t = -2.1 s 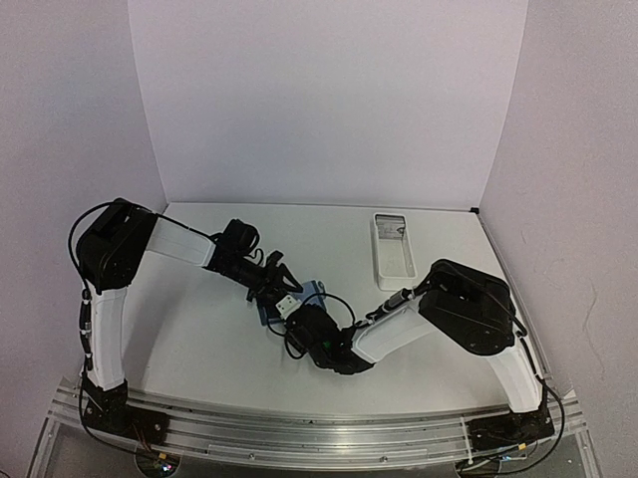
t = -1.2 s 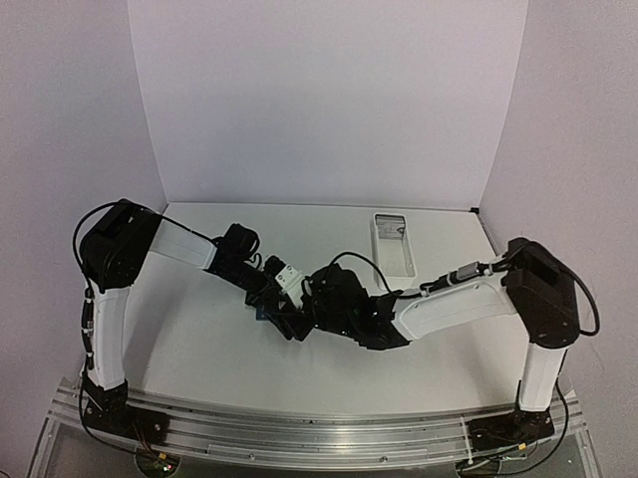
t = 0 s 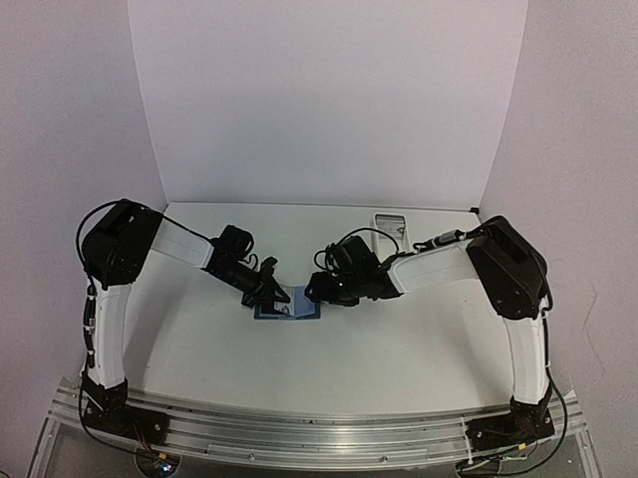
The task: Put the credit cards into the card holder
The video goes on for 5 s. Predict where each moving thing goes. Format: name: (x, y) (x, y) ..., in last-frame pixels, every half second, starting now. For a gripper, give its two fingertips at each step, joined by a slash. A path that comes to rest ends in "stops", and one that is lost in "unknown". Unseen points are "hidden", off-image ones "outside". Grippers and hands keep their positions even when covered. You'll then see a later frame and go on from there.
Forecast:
blue card holder: (287, 303) (289, 302) (287, 301) (285, 299) (276, 297) (272, 296) (269, 296) stops
silver credit card: (283, 301) (286, 300) (289, 298) (286, 294) (276, 293) (272, 293) (272, 291) (270, 287) (265, 289) (260, 291) (258, 299)
robot's left gripper: (288, 302)/(288, 302) (293, 300)/(293, 300) (296, 300)/(302, 293) (292, 295)/(317, 279) (283, 293)/(312, 282) (277, 294)/(300, 276) (285, 291)/(302, 271) (281, 286)/(302, 271) (275, 284)/(297, 275) (268, 281)/(286, 276) (261, 285)/(272, 278)
robot's right gripper: (306, 293)/(328, 296) (309, 295)/(319, 297) (311, 294)/(319, 296) (311, 294)/(319, 296) (310, 295)/(318, 297) (299, 296)/(310, 299) (297, 297)/(301, 299) stops

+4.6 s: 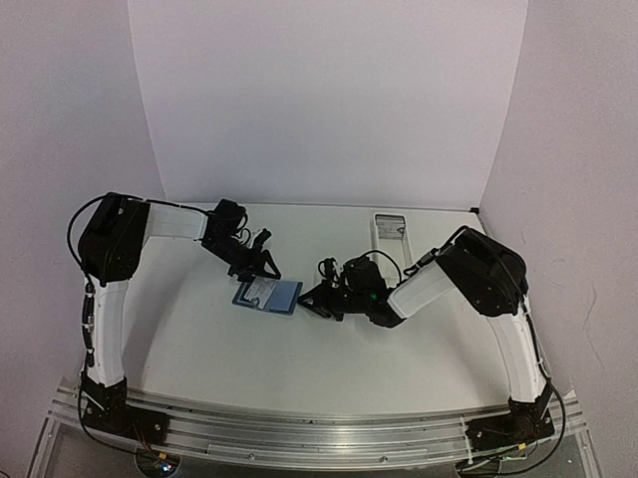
silver credit card: (259, 292) (257, 300) (256, 301) (254, 276) (258, 258) (263, 250) (268, 249) (268, 250) (264, 271) (263, 284) (264, 291)
robot's left gripper: (268, 282)/(280, 278) (257, 287)/(267, 280) (258, 295)/(258, 295) (257, 263)/(257, 262) (259, 236)/(260, 236) (262, 233)/(262, 232) (259, 249)/(258, 250) (261, 250)/(261, 250) (257, 284)/(257, 283) (259, 287)/(259, 287) (259, 294)/(259, 294)
robot's right gripper: (299, 302)/(300, 302) (299, 302)/(300, 302) (300, 301)/(301, 302) (305, 291)/(319, 294) (276, 250)/(292, 247) (264, 256)/(264, 256) (272, 257)/(272, 257) (273, 258)/(275, 257) (302, 275)/(316, 279) (301, 294)/(314, 298) (300, 295)/(310, 298)

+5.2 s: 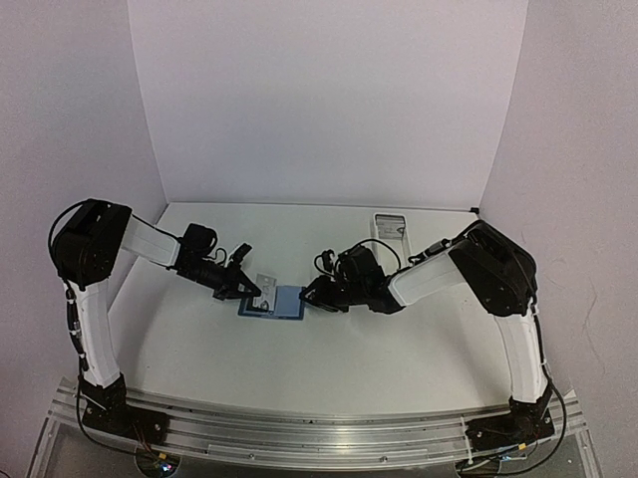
silver credit card: (264, 293) (266, 290) (268, 297) (270, 305) (276, 305) (282, 306) (284, 304) (284, 304) (285, 305) (285, 306) (279, 306)
robot's left gripper: (259, 293)/(260, 293) (261, 290)/(262, 290) (263, 299)/(263, 299) (264, 306)/(264, 306) (267, 306)/(268, 306) (278, 306)/(279, 304) (278, 304)/(295, 292) (274, 303)/(296, 292) (280, 304)/(299, 290) (268, 294)/(289, 290) (263, 296)/(281, 289)
robot's right gripper: (301, 297)/(308, 299) (303, 299)/(306, 300) (304, 300)/(306, 300) (305, 300)/(306, 301) (305, 301)/(305, 301) (305, 299)/(305, 299) (305, 299)/(306, 299) (305, 300)/(305, 300) (304, 300)/(304, 300) (303, 296)/(303, 296) (289, 287)/(289, 287)

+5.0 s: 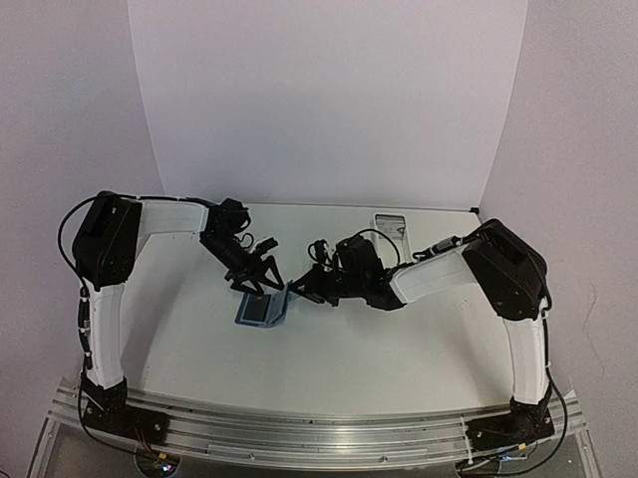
blue card holder: (265, 308) (262, 308) (260, 307) (260, 308) (265, 310) (270, 313) (275, 310) (279, 308) (275, 308) (271, 308) (269, 310)
robot's left gripper: (263, 294)/(282, 288) (262, 297)/(273, 293) (254, 293)/(263, 291) (258, 285)/(260, 283) (244, 290)/(259, 285) (226, 305)/(248, 298) (246, 310)/(253, 304) (261, 297)/(263, 295) (263, 293)/(265, 291) (247, 303)/(249, 302) (246, 304)/(247, 303)
robot's right gripper: (291, 288)/(291, 288) (285, 288)/(285, 288) (285, 287)/(285, 287) (285, 287)/(285, 287) (293, 290)/(293, 290) (306, 303)/(306, 303) (305, 299)/(305, 299) (304, 297)/(304, 297) (302, 298)/(302, 298) (301, 296)/(308, 299) (301, 279)/(313, 280)

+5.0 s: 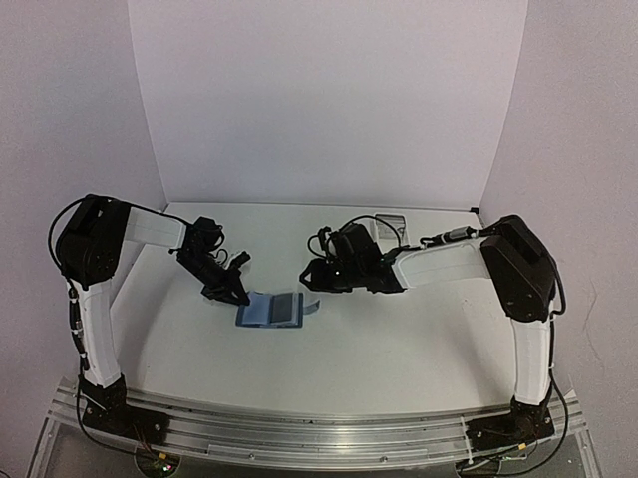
silver credit card: (391, 228) hidden (391, 228) hidden hidden hidden hidden hidden hidden (360, 160) (288, 233)
robot's left gripper: (246, 304)/(247, 303) (233, 300)/(246, 300) (229, 278)/(249, 281) (225, 277)/(244, 279) (222, 277)/(241, 278) (223, 276)/(243, 277) (225, 276)/(244, 276) (225, 278)/(244, 277) (227, 278)/(245, 277) (229, 265)/(242, 263) (219, 281)/(226, 298)
robot's right gripper: (301, 278)/(312, 280) (328, 228)/(345, 232) (380, 202)/(399, 183) (392, 235)/(392, 203) (389, 234)/(386, 203) (388, 229)/(387, 214) (387, 220)/(387, 220) (386, 214)/(386, 214) (382, 206)/(382, 206) (366, 144)/(366, 144) (297, 224)/(297, 224)

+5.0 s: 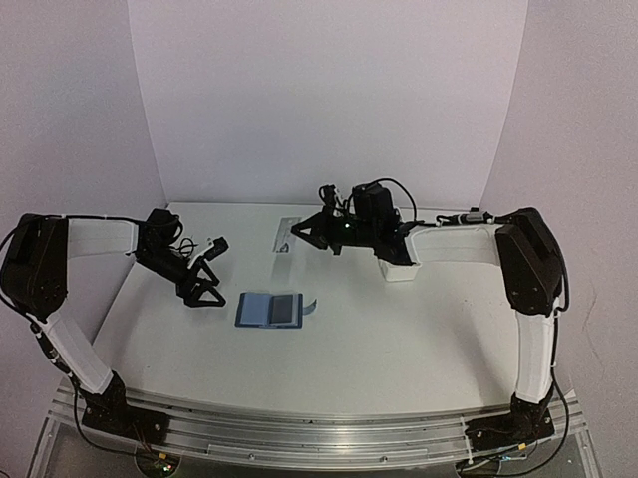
silver credit card: (286, 235) (276, 292) (283, 304) (283, 308) (282, 310) (283, 310) (281, 306) (281, 301) stops
robot's left gripper: (218, 283)/(224, 303) (233, 303)/(225, 337) (238, 281)/(243, 301) (225, 314)/(246, 298) (241, 318)/(252, 302) (246, 318)/(247, 318) stops
robot's right gripper: (294, 229)/(294, 229) (283, 285)/(283, 285) (288, 299)/(288, 299) (289, 304)/(289, 304) (289, 305)/(289, 305) (290, 305)/(290, 305) (287, 301)/(287, 301) stops

